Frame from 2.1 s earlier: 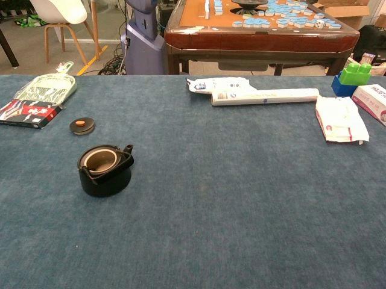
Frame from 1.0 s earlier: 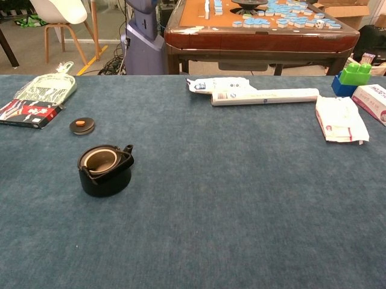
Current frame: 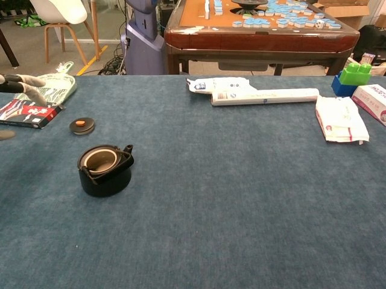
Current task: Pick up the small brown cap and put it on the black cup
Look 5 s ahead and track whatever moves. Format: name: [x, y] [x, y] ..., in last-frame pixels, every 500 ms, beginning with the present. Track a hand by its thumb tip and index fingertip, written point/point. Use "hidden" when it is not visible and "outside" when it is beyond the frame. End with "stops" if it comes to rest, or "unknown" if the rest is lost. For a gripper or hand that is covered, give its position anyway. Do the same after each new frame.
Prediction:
left robot hand: [14, 134]/[46, 105] [45, 126]/[74, 102] [71, 118]/[97, 98] [84, 113]/[109, 95] [82, 117]/[105, 98] [78, 122]/[100, 103] [75, 127]/[97, 107] [72, 130]/[95, 110] [71, 132]/[93, 113] [70, 133]/[91, 116] [71, 134]/[92, 118]
right robot hand: outside outside outside [385, 45]/[368, 4] [385, 47]/[361, 5] [385, 51]/[359, 8] [379, 58]/[351, 16] [374, 62]/[347, 21] [372, 64]/[346, 25] [370, 66]/[343, 27] [371, 66]/[344, 28]

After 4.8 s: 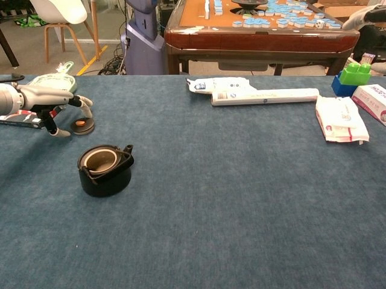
small brown lid with orange knob: [82, 126] [81, 127] [81, 127] [80, 128] [77, 128] [74, 128] [66, 127] [57, 126] [47, 128] [45, 135] [48, 138]
left robot hand: [71, 134]/[91, 117] [72, 135]/[93, 119] [74, 135]/[94, 120] [75, 135]/[94, 122] [73, 135]/[91, 122] [69, 135]/[88, 122] [61, 135]/[81, 121] [51, 135]/[73, 119] [42, 138]/[64, 121] [40, 146]/[64, 127] [43, 151]/[68, 130]
right robot hand: [370, 66]/[343, 28] [372, 66]/[346, 28] [375, 64]/[349, 26] [379, 64]/[352, 26] [376, 64]/[349, 26] [373, 66]/[346, 27] [369, 68]/[340, 30] [366, 71]/[336, 33] [369, 72]/[338, 35] [380, 74]/[347, 35] [379, 79]/[344, 37]

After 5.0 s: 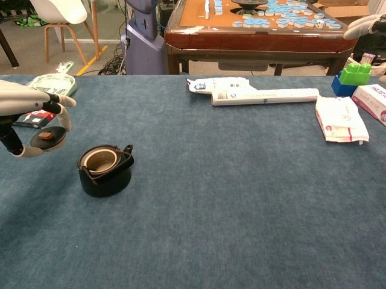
small brown lid with orange knob: [48, 138] [62, 151] [75, 152] [82, 149] [89, 149] [98, 151] [104, 152] [100, 155] [98, 158] stops
left robot hand: [43, 151]/[68, 130] [57, 164]/[80, 143] [71, 165]/[93, 144] [77, 162]/[100, 141] [85, 163]/[107, 141] [94, 164]/[115, 143] [99, 163]/[119, 142] [93, 160]/[115, 138] [85, 156]/[107, 133] [61, 160]/[86, 136] [47, 168]/[74, 142]
right robot hand: [379, 79]/[344, 37] [385, 76]/[352, 34] [385, 75]/[370, 33] [385, 76]/[375, 34] [385, 76]/[378, 34] [385, 76]/[379, 33] outside outside [385, 75]/[381, 32] [385, 75]/[375, 32] [385, 75]/[373, 32]

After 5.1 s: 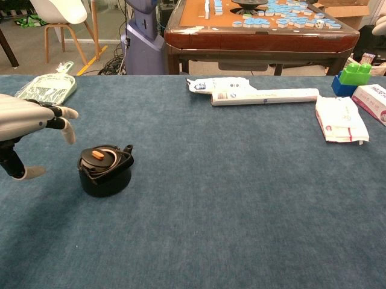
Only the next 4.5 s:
left robot hand: [45, 170]/[72, 143] [50, 176]/[76, 149] [51, 181]/[77, 153] [55, 186]/[79, 160] [57, 187]/[79, 162] [59, 191]/[81, 164] [60, 196]/[83, 166] [52, 187]/[79, 157] [28, 160]/[57, 129] [0, 138]/[8, 107]
right robot hand: [385, 75]/[372, 33] [385, 78]/[372, 36] [385, 79]/[375, 37] [385, 79]/[383, 37] outside outside outside outside outside outside

